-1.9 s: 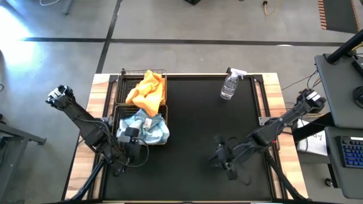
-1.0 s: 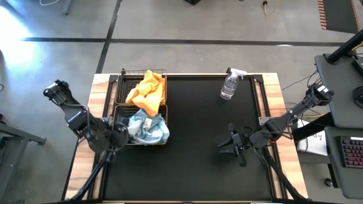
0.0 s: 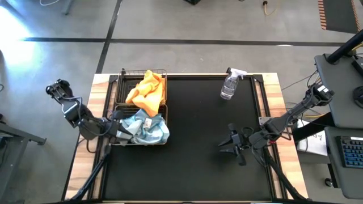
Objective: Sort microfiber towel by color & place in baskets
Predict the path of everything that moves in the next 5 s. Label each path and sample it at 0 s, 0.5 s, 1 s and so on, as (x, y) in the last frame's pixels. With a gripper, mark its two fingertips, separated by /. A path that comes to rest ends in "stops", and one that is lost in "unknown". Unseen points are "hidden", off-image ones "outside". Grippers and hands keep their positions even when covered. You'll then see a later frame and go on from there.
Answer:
left gripper: (133, 135)/(129, 141) (126, 132)/(123, 137) (118, 131)/(114, 136) (111, 129)/(106, 134) (105, 130)/(99, 135) (98, 131)/(91, 135) (102, 140)/(95, 144) (108, 150)/(101, 154) (113, 154)/(106, 158) (116, 157)/(111, 160) (116, 157)/(111, 160)
right gripper: (218, 146)/(219, 151) (218, 146)/(219, 151) (218, 146)/(219, 151) (218, 145)/(219, 150) (217, 144)/(219, 150) (217, 144)/(218, 149) (217, 143)/(218, 149) (217, 143)/(218, 149) (217, 143)/(218, 149) (217, 143)/(218, 149) (223, 139)/(225, 144)

